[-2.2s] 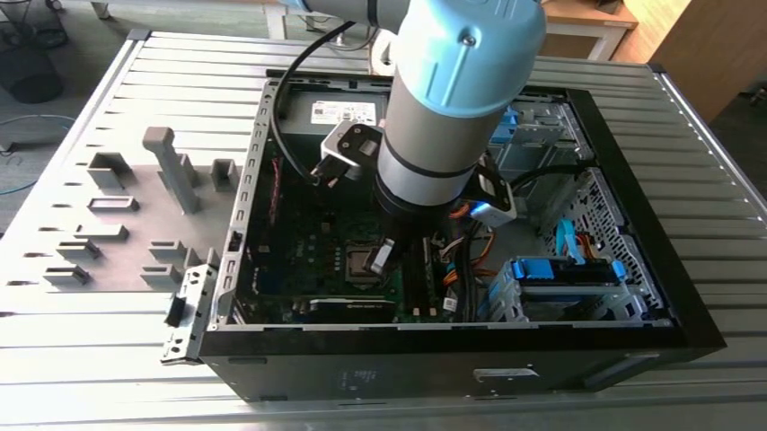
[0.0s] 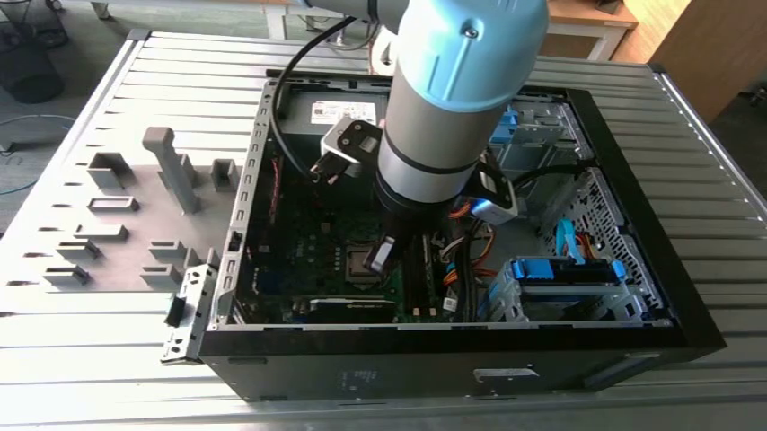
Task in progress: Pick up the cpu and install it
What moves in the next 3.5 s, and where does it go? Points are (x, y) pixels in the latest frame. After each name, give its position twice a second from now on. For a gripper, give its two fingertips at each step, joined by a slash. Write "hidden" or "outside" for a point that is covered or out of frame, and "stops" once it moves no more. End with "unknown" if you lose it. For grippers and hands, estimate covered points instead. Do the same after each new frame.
gripper: (396, 259)/(396, 259) (397, 257)/(396, 258) (396, 254)/(396, 255) (392, 251)/(392, 251) (382, 251)/(382, 252) (369, 252)/(369, 252) (369, 247)/(369, 248) (369, 239)/(369, 240)

